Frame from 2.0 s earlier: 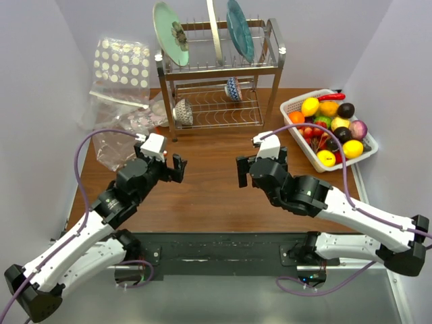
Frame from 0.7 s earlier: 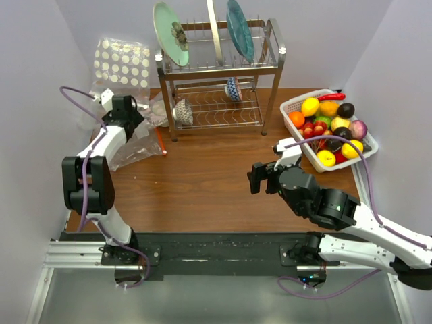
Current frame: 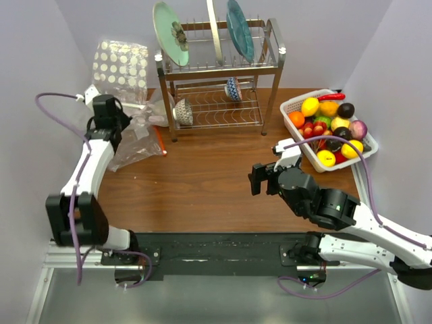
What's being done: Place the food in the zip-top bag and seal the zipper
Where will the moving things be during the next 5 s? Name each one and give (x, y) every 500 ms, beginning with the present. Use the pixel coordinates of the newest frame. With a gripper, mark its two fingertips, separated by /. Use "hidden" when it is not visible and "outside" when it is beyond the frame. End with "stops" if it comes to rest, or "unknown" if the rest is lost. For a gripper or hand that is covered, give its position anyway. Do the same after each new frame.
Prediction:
pink-dotted zip-top bag: (132, 115) (137, 128) (152, 138) (223, 158) (264, 180) (264, 180) (264, 180) (264, 180) (264, 178) (256, 170) (243, 158)
white-dotted zip-top bag: (119, 74) (120, 93) (120, 97) stops
robot's left gripper: (124, 117)/(124, 117) (126, 124)/(126, 124) (159, 130)/(159, 130) (180, 127)/(185, 129) (174, 149)/(194, 153) (232, 178)/(248, 190) (274, 193)/(286, 208) (285, 197)/(293, 209) (286, 204)/(290, 211) (283, 205)/(283, 205) (261, 174)/(261, 174)
robot's right gripper: (249, 174)/(275, 166) (247, 174)/(273, 167) (247, 174)/(273, 167) (259, 169)/(286, 166) (267, 170)/(295, 169) (298, 161)/(326, 169) (330, 157)/(356, 170) (332, 157)/(358, 170) (332, 157)/(358, 170) (330, 158)/(356, 170) (299, 168)/(325, 176)

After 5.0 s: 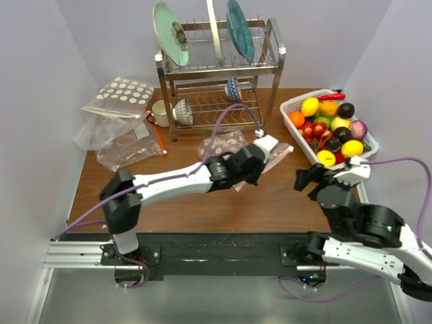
pink-dotted zip-top bag: (242, 157) (232, 162) (231, 169) (231, 171) (231, 174) (227, 180) (219, 181) (216, 180) (217, 179) (211, 180) (205, 177)
robot's left gripper: (259, 173)/(259, 173) (244, 171)/(244, 171) (241, 175)/(241, 175) (243, 178)/(243, 178) (244, 180)/(244, 180) (247, 185)/(247, 185) (235, 170)/(241, 174) (232, 159)/(241, 164) (237, 165)/(237, 165) (223, 155)/(223, 155) (209, 153)/(209, 153)
robot's right gripper: (297, 169)/(321, 177) (259, 179)/(274, 183) (250, 176)/(260, 180) (248, 177)/(257, 180) (251, 172)/(260, 176) (253, 175)/(255, 175) (248, 172)/(248, 172) (242, 169)/(242, 169) (245, 167)/(245, 167) (249, 178)/(249, 178) (245, 177)/(251, 178)

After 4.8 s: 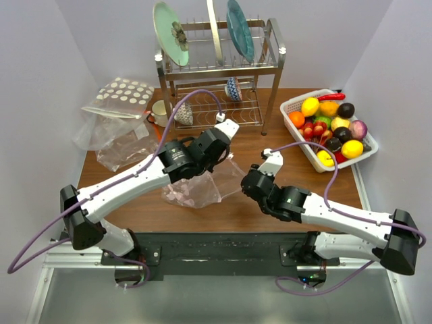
pink-dotted zip-top bag: (205, 181) (205, 169) (208, 166) (208, 168) (208, 168) (208, 168) (208, 168) (209, 167) (213, 163) (218, 158) (225, 154)
small dark fruit: (333, 144) (333, 144) (333, 144) hidden hidden (333, 143) (331, 137) (317, 131) (270, 148) (230, 163) (234, 163)
robot's left gripper: (208, 155)/(208, 155) (218, 147)/(218, 147) (223, 152)/(223, 152) (222, 156)/(222, 156) (222, 156)/(222, 156) (222, 156)/(222, 156) (222, 156)/(222, 156) (222, 156)/(222, 156) (227, 147)/(227, 147) (234, 142)/(234, 142) (246, 146)/(246, 146)
robot's right gripper: (245, 178)/(250, 179) (233, 173)/(244, 172) (246, 154)/(259, 155) (295, 134)/(311, 141) (319, 131)/(340, 142) (326, 137)/(339, 150) (336, 128)/(346, 138) (302, 125)/(312, 132) (238, 157)/(246, 156) (224, 164)/(233, 163) (227, 159)/(242, 158)

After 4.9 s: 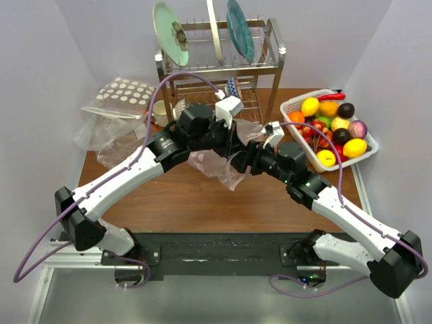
pink-dotted zip-top bag: (225, 154) (225, 152) (221, 151) (230, 146) (213, 139) (216, 139) (221, 143) (224, 147) (225, 151) stops
small dark fruit: (235, 162) (230, 169) (205, 163) (230, 169) (205, 162) (206, 162) (210, 162) stops
dark mangosteen with green cap: (342, 136) (342, 136) (342, 136) (342, 136) (342, 136) (342, 136) hidden hidden (341, 135) (340, 133) (320, 122)
robot's left gripper: (245, 147)/(245, 147) (242, 140)/(242, 140) (233, 135)/(233, 135) (225, 132)/(225, 132) (193, 112)/(193, 112) (195, 122)/(195, 122) (210, 130)/(210, 130) (218, 130)/(218, 130) (219, 137)/(219, 137) stops
robot's right gripper: (228, 159)/(241, 158) (235, 158)/(250, 156) (241, 152)/(260, 152) (248, 148)/(248, 148) (234, 140)/(247, 139) (250, 132)/(269, 134) (278, 126)/(302, 131) (318, 126)/(340, 136) (332, 126)/(350, 137) (333, 129)/(346, 138) (325, 113)/(339, 123)

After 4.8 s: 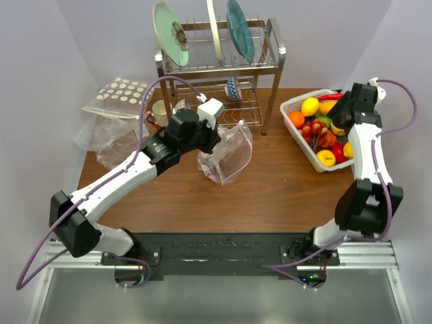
pink-dotted zip-top bag: (225, 153) (225, 154) (224, 154) (221, 152) (218, 150) stops
small dark fruit: (212, 161) (212, 161) (212, 161) (209, 162) (204, 163) (201, 165) stops
dark mangosteen with green cap: (337, 119) (294, 126) (260, 132) (237, 141) (210, 155) (197, 161) stops
robot's right gripper: (334, 116)/(349, 126) (295, 121)/(309, 127) (256, 136)/(266, 132) (231, 150)/(240, 144) (227, 151)/(245, 146) (242, 134)/(263, 131) (300, 118)/(324, 122) (328, 104)/(351, 111) (338, 101)/(359, 109) (338, 106)/(358, 114) (341, 107)/(355, 113)

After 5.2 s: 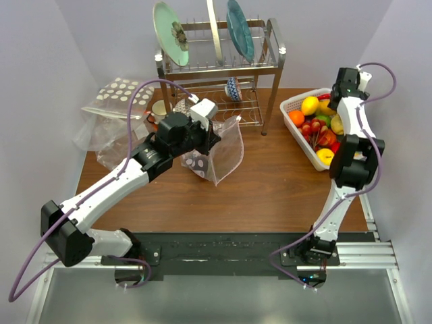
small dark fruit: (201, 165) (201, 165) (201, 165) (201, 165) (201, 165) (197, 167) (194, 172) stops
dark mangosteen with green cap: (197, 161) (197, 161) (197, 161) (197, 161) (197, 161) (200, 163) (204, 170) (202, 170) (203, 172) stops
dark round passion fruit: hidden (328, 105) (274, 117) (246, 142) (227, 149) (224, 153) (216, 166) (213, 166) (214, 168) (215, 169) (216, 170)
robot's left gripper: (220, 137)/(220, 137) (220, 137)/(220, 137) (220, 137)/(220, 137) (219, 137)/(219, 137) (219, 136)/(219, 136) (220, 134)/(220, 134) (211, 127)/(211, 127) (208, 126)/(208, 126) (209, 128)/(209, 128) (210, 129)/(210, 129) (211, 131)/(211, 131)
robot's right gripper: (340, 108)/(354, 114) (324, 102)/(339, 109) (267, 120)/(279, 119) (242, 149)/(251, 144) (220, 155)/(230, 150) (219, 142)/(232, 140) (224, 137)/(242, 134) (272, 116)/(300, 118) (316, 123)/(343, 127) (337, 130)/(361, 136) (343, 134)/(365, 143)

